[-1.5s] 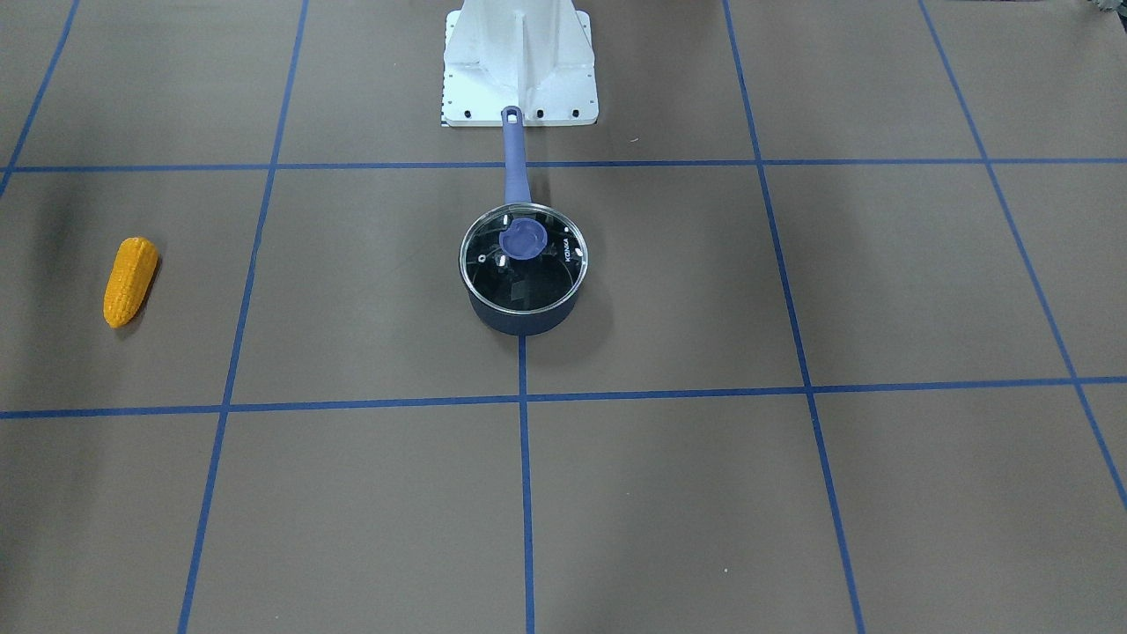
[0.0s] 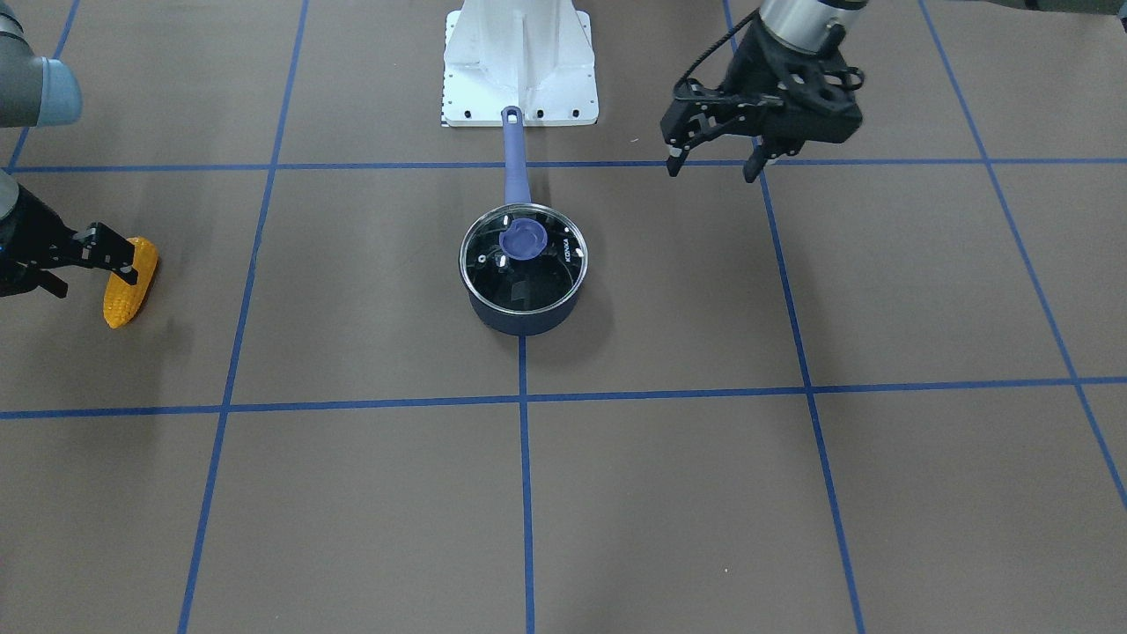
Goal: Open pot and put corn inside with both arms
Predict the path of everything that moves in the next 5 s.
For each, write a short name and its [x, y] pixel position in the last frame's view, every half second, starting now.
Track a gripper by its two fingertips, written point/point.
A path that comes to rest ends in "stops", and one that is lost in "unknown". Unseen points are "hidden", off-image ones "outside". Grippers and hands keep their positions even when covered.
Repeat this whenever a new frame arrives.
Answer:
yellow corn cob: [130, 282] [130, 282] [130, 282] [130, 282] [130, 282] [129, 283] [127, 285] [126, 286] [147, 292] [182, 299] [241, 293]
glass lid with blue knob: [523, 255] [523, 255] [523, 255] [523, 255] [523, 255] [523, 255] [523, 255] [523, 255] [539, 253] [565, 249] [632, 257]
robot's left gripper: [742, 178]/[672, 171] [651, 180]/[581, 178] [606, 190]/[537, 190] [581, 215]/[512, 216] [567, 236]/[499, 238] [564, 251]/[497, 254] [558, 251]/[493, 254] [549, 246]/[490, 248] [541, 246]/[496, 247] [556, 233]/[509, 232] [670, 243]/[621, 237]
robot's right gripper: [137, 282]/[72, 293] [163, 280]/[100, 291] [158, 278]/[95, 287] [156, 280]/[95, 288] [146, 286]/[118, 290] [149, 286]/[124, 290] [147, 285]/[122, 289] [142, 290]/[118, 294] [144, 293]/[120, 298] [175, 306]/[149, 310] [271, 305]/[246, 307]

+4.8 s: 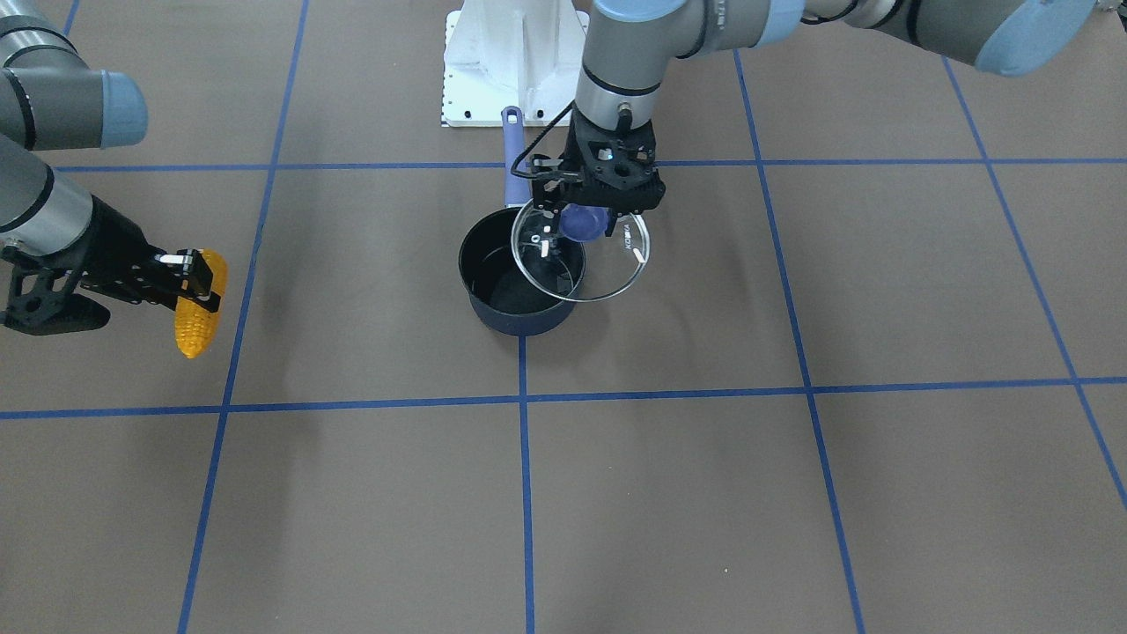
yellow corn cob: [201, 303] [290, 280] [379, 258] [453, 240] [484, 240] [499, 253] [503, 261] [507, 260] [507, 262] [504, 267] [500, 273]
glass lid with blue knob: [579, 247] [695, 270] [811, 294] [903, 310] [931, 302] [946, 285] [952, 284] [947, 289] [942, 292] stops
robot's left gripper: [610, 232]/[562, 229] [737, 258]/[688, 250] [854, 288]/[807, 276] [935, 311]/[891, 296] [964, 297]/[923, 282] [976, 282]/[937, 268] [979, 284]/[940, 270] [977, 286]/[938, 271] [982, 287]/[934, 269] [984, 283]/[929, 261] [998, 279]/[943, 256]
robot's right gripper: [225, 308]/[200, 311] [320, 299]/[295, 299] [410, 263]/[383, 261] [476, 241]/[451, 240] [508, 248]/[483, 246] [517, 262]/[491, 260] [518, 270]/[492, 268] [523, 267]/[497, 265] [527, 262]/[502, 260] [534, 263]/[496, 261] [524, 290]/[456, 287]

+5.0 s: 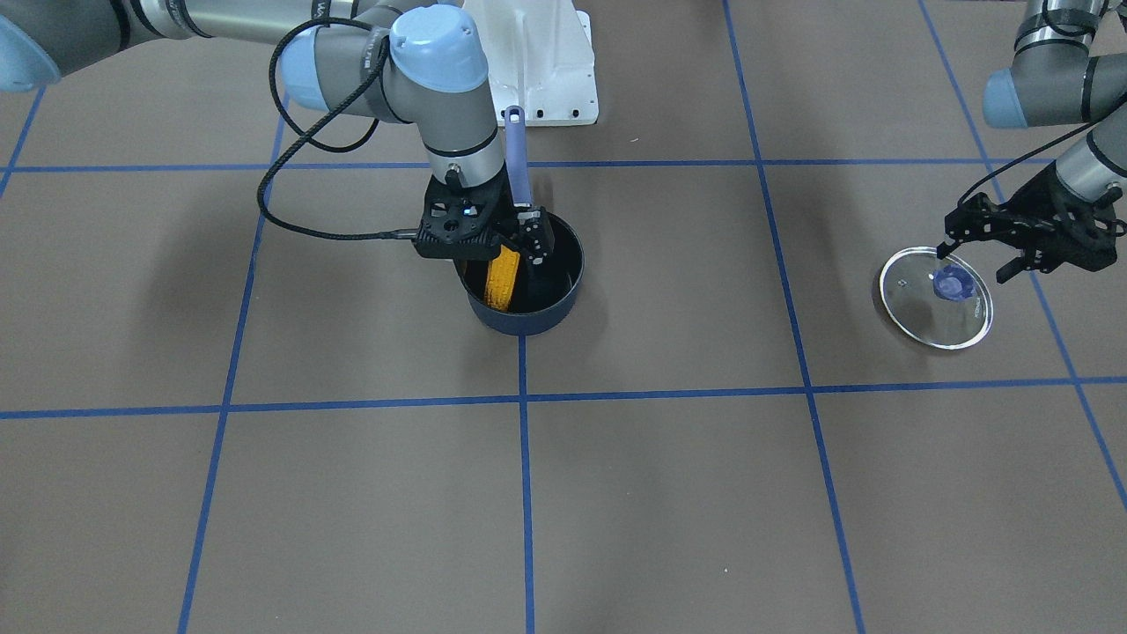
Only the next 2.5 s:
robot's left gripper: [1003, 279]/[947, 256] [1080, 278]/[1021, 252] outside/[1097, 252] outside outside outside
robot's right gripper: [514, 297]/[446, 294] [309, 376]/[227, 380] [41, 376]/outside outside outside outside

